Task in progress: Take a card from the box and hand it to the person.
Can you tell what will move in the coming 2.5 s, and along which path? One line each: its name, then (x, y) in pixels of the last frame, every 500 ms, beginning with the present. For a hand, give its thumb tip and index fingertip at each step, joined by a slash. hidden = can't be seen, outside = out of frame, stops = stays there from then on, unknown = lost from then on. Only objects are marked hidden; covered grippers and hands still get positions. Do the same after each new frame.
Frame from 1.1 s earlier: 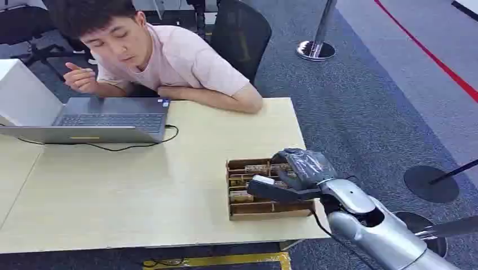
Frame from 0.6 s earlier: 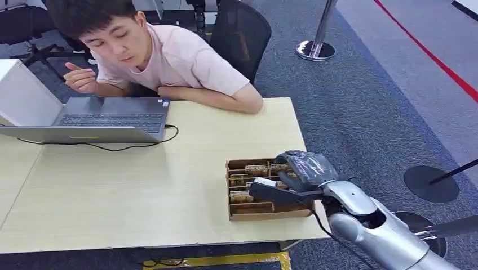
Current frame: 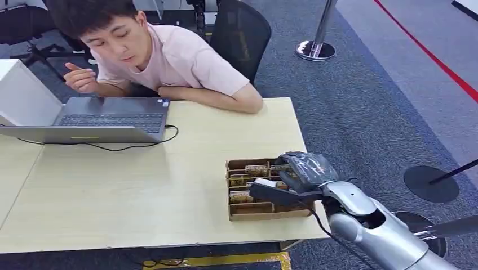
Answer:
robot hand: (281, 173)/(278, 162) (281, 172)/(278, 163) (280, 171)/(278, 164) (271, 163)/(269, 156) (257, 149)/(253, 141) (242, 135)/(238, 127)
human hand on the left: (66, 64)/(93, 72) (68, 64)/(95, 71) (70, 63)/(97, 70) (71, 58)/(98, 66) (73, 52)/(97, 60) (75, 45)/(97, 54)
human hand on the right: (151, 95)/(140, 101) (151, 95)/(140, 101) (151, 95)/(140, 101) (173, 100)/(161, 108) (209, 109)/(197, 119) (245, 118)/(233, 130)

